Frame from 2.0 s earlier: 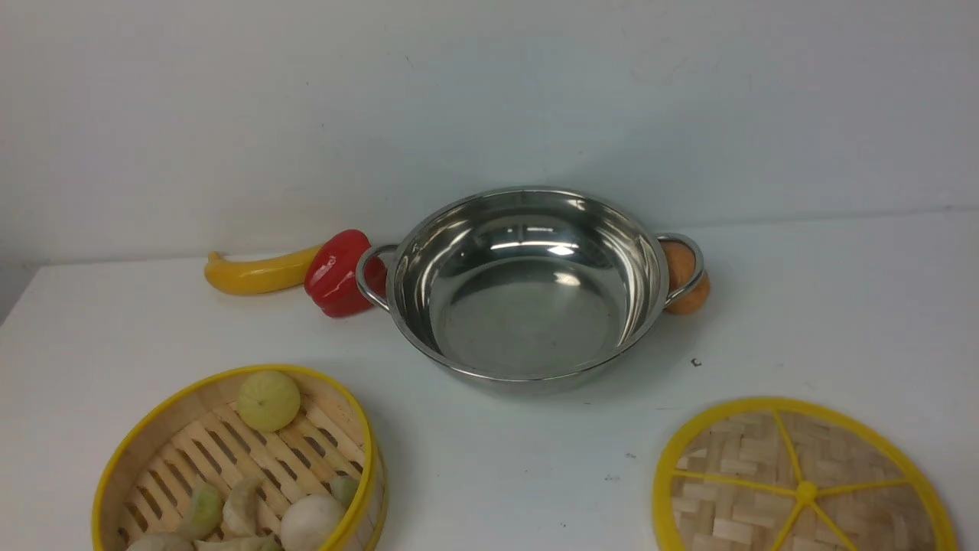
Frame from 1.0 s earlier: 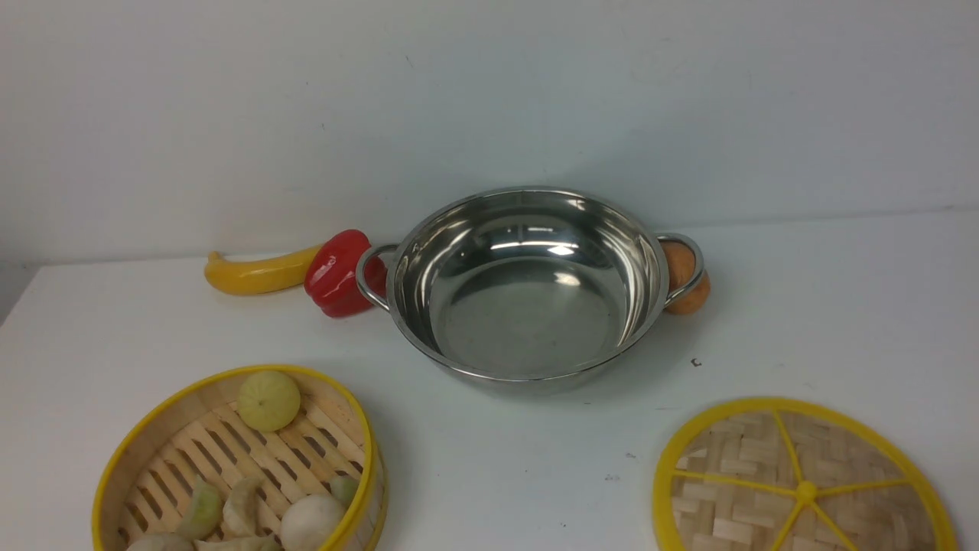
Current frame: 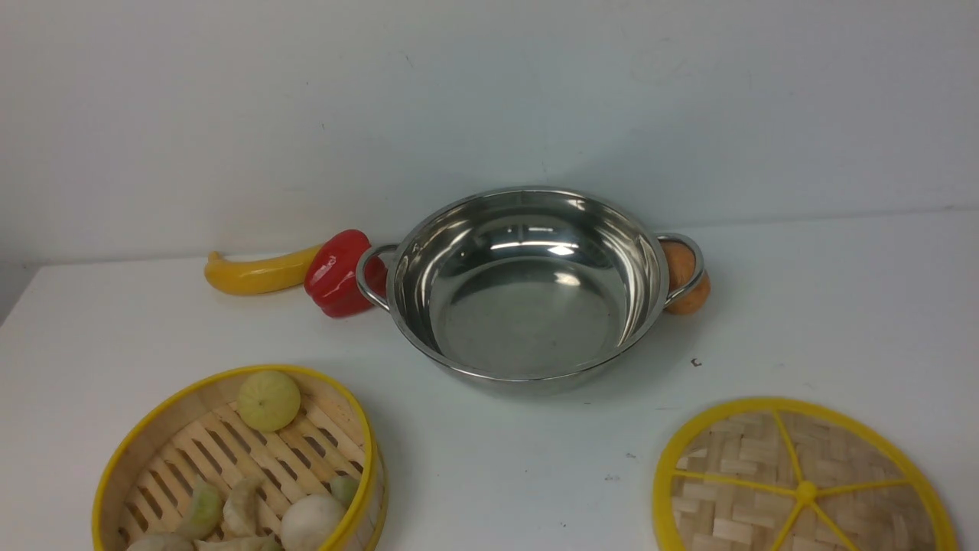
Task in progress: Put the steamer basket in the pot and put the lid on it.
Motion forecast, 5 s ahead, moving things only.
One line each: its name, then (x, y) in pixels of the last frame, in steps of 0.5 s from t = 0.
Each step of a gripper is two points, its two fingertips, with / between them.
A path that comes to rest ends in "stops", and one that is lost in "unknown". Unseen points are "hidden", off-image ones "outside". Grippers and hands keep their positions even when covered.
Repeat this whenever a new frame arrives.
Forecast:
robot's left gripper: outside outside (10, 536)/(31, 519) outside outside/(31, 487) (186, 401)/(212, 404) (202, 319)/(227, 324) (307, 200)/(323, 186) (118, 376)/(152, 368) (83, 411)/(115, 414) (120, 418)/(162, 437)

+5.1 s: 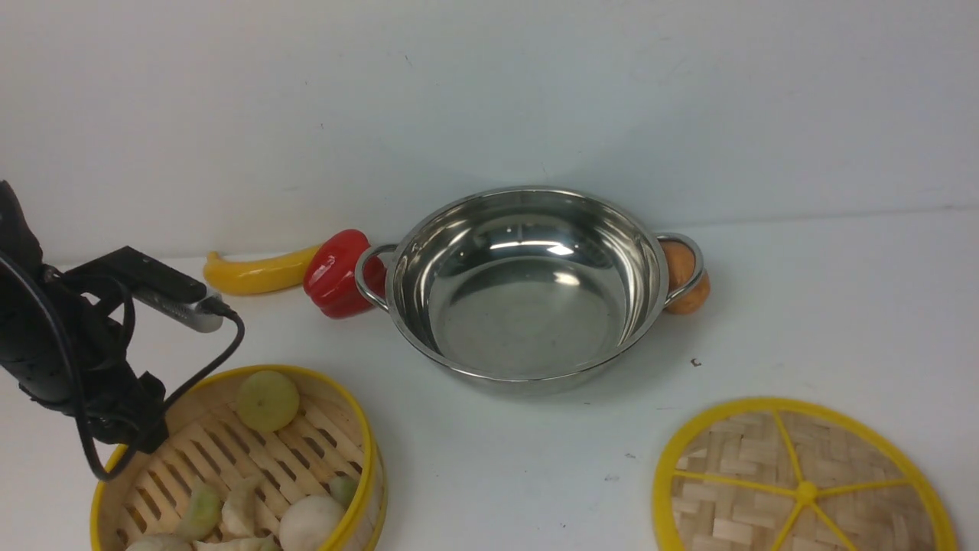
bamboo steamer basket with buns and dumplings: (239, 494) (239, 494) (239, 494) (239, 494) (239, 494) (239, 494) (239, 494) (237, 497) (227, 497) (224, 463) (248, 404)
robot's left gripper: (120, 406)/(164, 429) (122, 413)/(160, 433) (123, 445)/(163, 461) (124, 441)/(164, 456) (130, 454)/(169, 468) (142, 447)/(162, 455) (155, 452)/(157, 452) (153, 457)/(156, 458) (128, 462)/(131, 463) (140, 411)/(143, 412) (155, 342)/(158, 342)

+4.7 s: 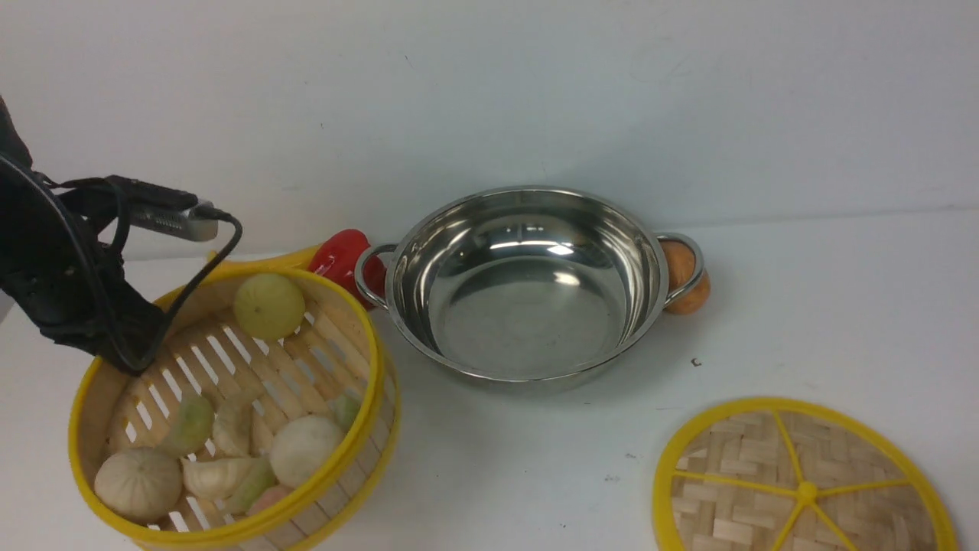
bamboo steamer basket with buns and dumplings: (234, 410) (257, 399) (295, 401) (311, 387) (305, 373) (312, 354) (335, 302) (356, 260) (403, 232) (437, 231) (435, 227)
robot's left gripper: (147, 356)/(150, 357) (173, 338)/(176, 339) (217, 333)/(220, 334) (237, 326)/(240, 326) (192, 329)/(195, 329) (203, 331)/(207, 331) (224, 282)/(227, 281) (236, 282)/(239, 280) (282, 279)/(286, 277) (332, 268)/(335, 266) (316, 229)/(319, 227)

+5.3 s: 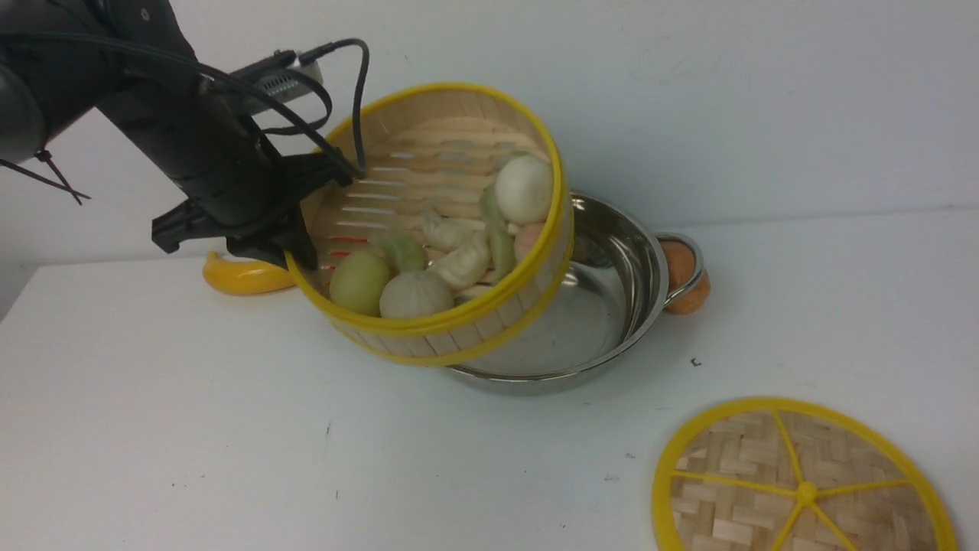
bamboo steamer basket with buns and dumplings: (430, 223) (444, 220) (477, 194) (490, 230) (508, 253) (514, 258) (520, 264) (523, 271) (521, 278) (520, 286) (520, 286)
robot's left gripper: (317, 251)/(320, 249) (338, 237)/(341, 236) (378, 200)/(381, 198) (384, 236)/(386, 235) (410, 249)/(413, 249) (414, 262)/(417, 262) (430, 255)/(433, 255) (430, 264)/(433, 263) (429, 266)/(437, 265) (422, 262)/(452, 259) (386, 208)/(427, 208)

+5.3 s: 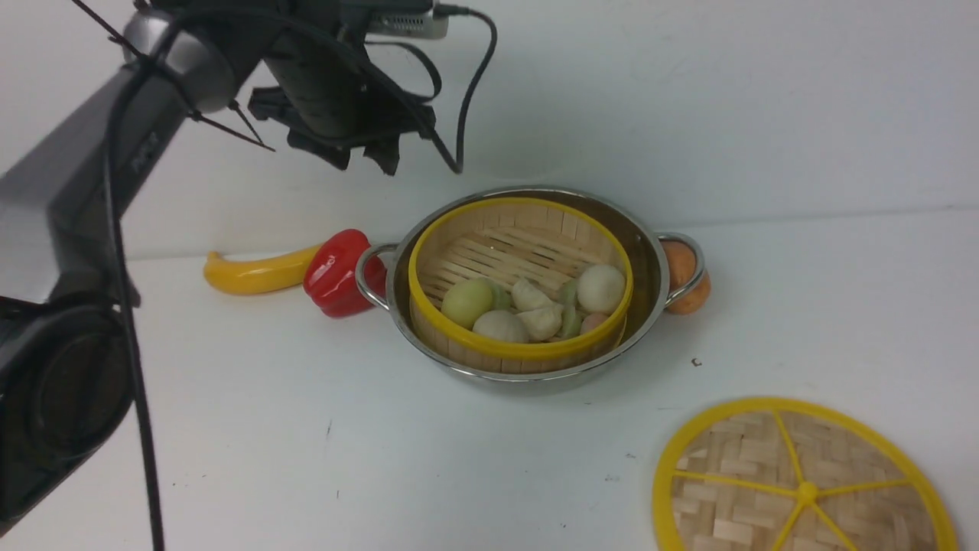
robot's left gripper: (360, 157)/(400, 158) outside outside outside outside outside outside stops
robot's right gripper: outside outside outside outside outside outside outside outside outside outside (971, 469)/outside

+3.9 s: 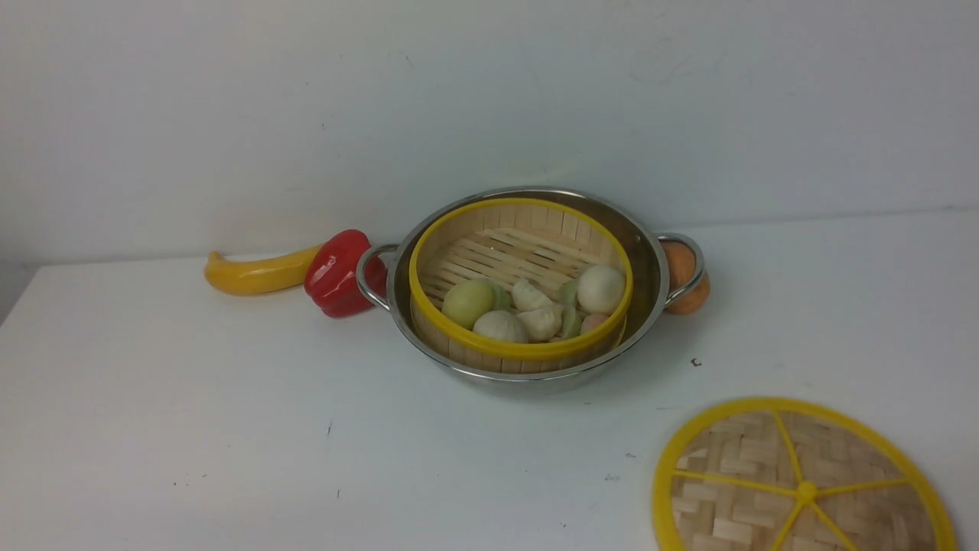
woven bamboo lid with yellow rim: (806, 499) (806, 499) (806, 499) (806, 499) (806, 499) (806, 499) (808, 501) (839, 476) (739, 353) (591, 224) (543, 197)
robot's right gripper: outside outside outside (898, 421)/(924, 411) (827, 477)/(862, 448) (796, 496)/(822, 474) (796, 508)/(819, 488) (821, 478)/(834, 467) (794, 337)/(807, 327) (601, 194)/(612, 184) (553, 194)/(563, 185)

